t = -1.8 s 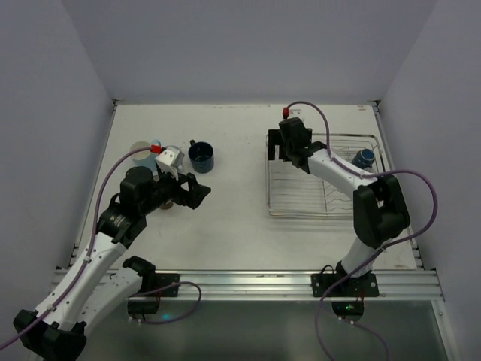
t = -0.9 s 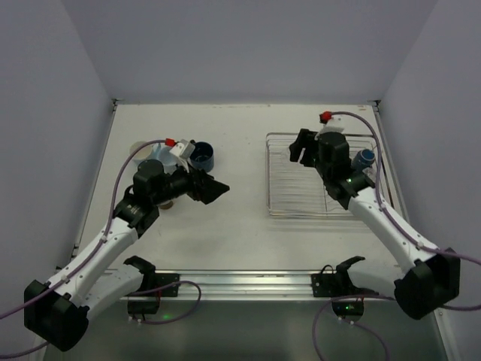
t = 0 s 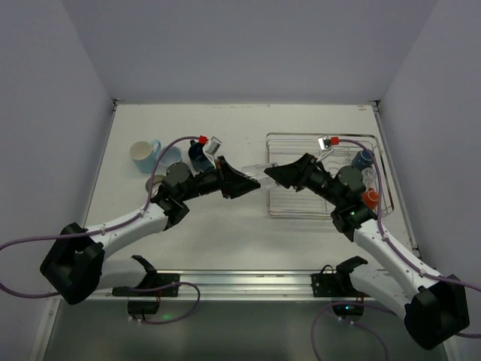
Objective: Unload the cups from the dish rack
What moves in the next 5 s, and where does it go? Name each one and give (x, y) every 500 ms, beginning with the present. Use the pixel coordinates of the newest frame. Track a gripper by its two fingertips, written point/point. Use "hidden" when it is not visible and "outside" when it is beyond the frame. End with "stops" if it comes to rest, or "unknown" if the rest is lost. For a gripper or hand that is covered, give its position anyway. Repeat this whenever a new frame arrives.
large clear glass: (259, 176) (250, 154) hidden hidden (227, 153) stops
small dark blue mug: (363, 159) (363, 159) (363, 159) (363, 159) (363, 159) (363, 159) (363, 159) (362, 160) (360, 161) (359, 160) (362, 146)
robot's left gripper: (258, 181)/(260, 184) (255, 162)/(255, 163) (239, 157)/(240, 157) (238, 160)/(239, 160) (230, 156)/(242, 161) (221, 118)/(247, 127) (200, 188)/(219, 203) stops
robot's right gripper: (266, 170)/(272, 170) (267, 173)/(278, 174) (283, 180)/(301, 180) (289, 185)/(308, 184) (296, 183)/(317, 183) (322, 178)/(335, 183) (354, 160)/(371, 172) (358, 152)/(375, 164) (356, 149)/(375, 158) (356, 151)/(372, 159) (362, 137)/(378, 147)

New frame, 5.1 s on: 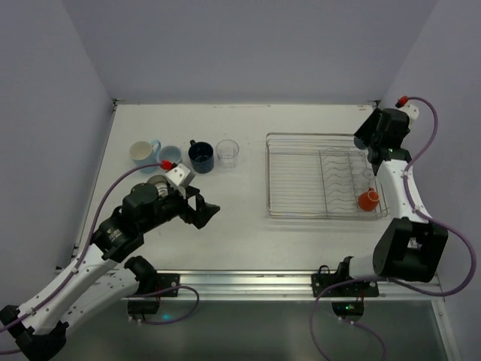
small dark blue mug: (363, 140) (307, 158) (259, 185) (245, 184) (220, 181) hidden (192, 193) stops
robot's left gripper: (200, 190)/(219, 206) (219, 188)/(235, 201) (244, 188)/(252, 195) (249, 191)/(249, 192) (225, 184)/(227, 184) (204, 199)/(206, 199) (193, 195)/(205, 200) (189, 162)/(214, 170) (192, 189)/(212, 205) stops
robot's right gripper: (364, 130)/(380, 141) (315, 148)/(328, 156) (262, 179)/(268, 181) (248, 180)/(250, 183) (254, 183)/(265, 185) (277, 190)/(296, 188) (283, 193)/(304, 193) (309, 181)/(330, 188) (355, 166)/(376, 182) (363, 165)/(382, 180) (362, 165)/(374, 174)

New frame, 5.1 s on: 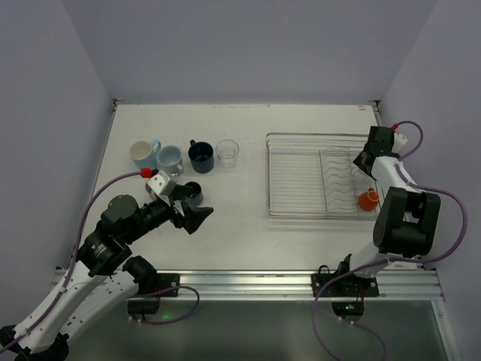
small clear glass: (366, 175) hidden hidden (312, 169) (289, 175) (272, 172) (238, 168) hidden (213, 188) stops
robot's left gripper: (193, 188)/(213, 208) (197, 189)/(217, 207) (227, 184)/(241, 198) (274, 177)/(284, 182) (288, 176)/(293, 179) (275, 176)/(275, 177) (227, 190)/(229, 191) (217, 193)/(221, 195) (211, 178)/(232, 187) (192, 181)/(213, 199) (184, 188)/(205, 207)
robot's right gripper: (363, 165)/(374, 174) (369, 154)/(380, 163) (351, 151)/(361, 160) (317, 156)/(323, 162) (292, 165)/(295, 169) (283, 167)/(291, 175) (298, 170)/(314, 175) (299, 181)/(317, 185) (307, 178)/(328, 184) (352, 173)/(370, 188) (368, 179)/(387, 197)

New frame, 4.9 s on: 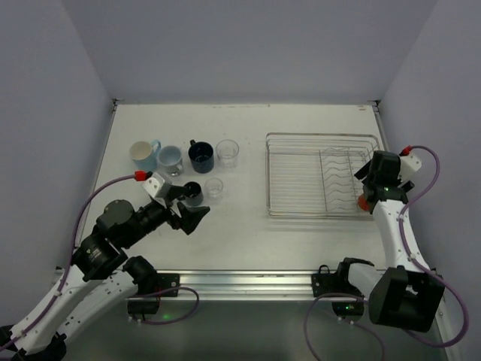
small orange cup: (368, 200) (368, 200) (366, 198) hidden hidden (267, 191) (268, 190) (268, 190) (265, 187) hidden hidden
robot's left gripper: (188, 188)/(209, 206) (181, 188)/(202, 207) (181, 187)/(202, 206) (187, 187)/(209, 205) (229, 195)/(242, 208) (259, 199)/(267, 208) (264, 200)/(270, 207) (259, 196)/(266, 203) (269, 199)/(269, 199) (249, 195)/(250, 196) (244, 191)/(246, 192)
robot's right gripper: (367, 175)/(386, 194) (365, 186)/(384, 203) (362, 191)/(375, 203) (371, 170)/(384, 184) (310, 163)/(322, 169) (264, 191)/(270, 193) (264, 192)/(268, 194) (265, 192)/(268, 194) (261, 192)/(263, 194) (263, 192)/(268, 195) (291, 180)/(307, 175)

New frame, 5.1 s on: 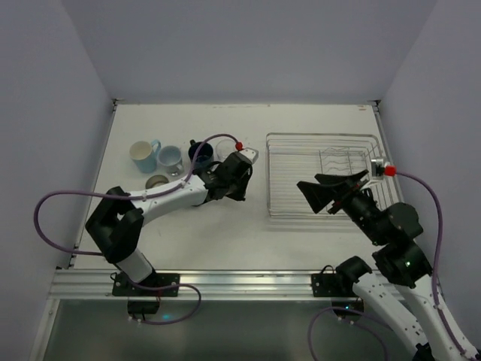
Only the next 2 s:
robot's left gripper: (242, 192)/(243, 193) (240, 195)/(242, 196) (233, 188)/(247, 196) (218, 138)/(247, 149) (147, 154)/(177, 163)
robot's right gripper: (299, 181)/(316, 174) (300, 187)/(320, 182) (300, 187)/(320, 182) (315, 185)/(336, 179) (357, 185)/(381, 183)

